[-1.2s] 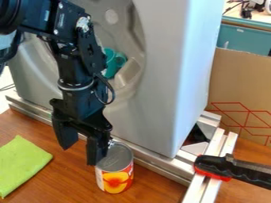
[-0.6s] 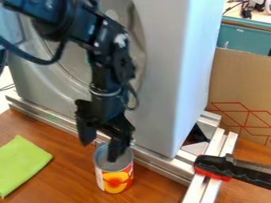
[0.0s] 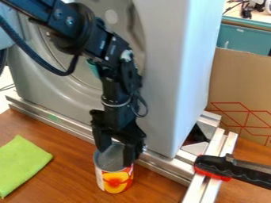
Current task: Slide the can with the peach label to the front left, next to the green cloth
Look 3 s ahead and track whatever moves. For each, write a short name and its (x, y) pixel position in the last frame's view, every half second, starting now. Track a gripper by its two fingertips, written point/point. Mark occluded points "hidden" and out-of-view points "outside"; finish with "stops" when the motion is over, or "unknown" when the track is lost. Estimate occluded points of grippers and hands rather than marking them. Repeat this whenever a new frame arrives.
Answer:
peach label can: (114, 168) (114, 168) (114, 168) (88, 177) (57, 187) (46, 190) (46, 190)
black robot gripper: (105, 150)/(130, 164) (92, 150)/(117, 165) (89, 152)/(113, 165) (55, 163)/(81, 176) (16, 174)/(43, 186) (6, 170)/(32, 182) (19, 145)/(45, 158)

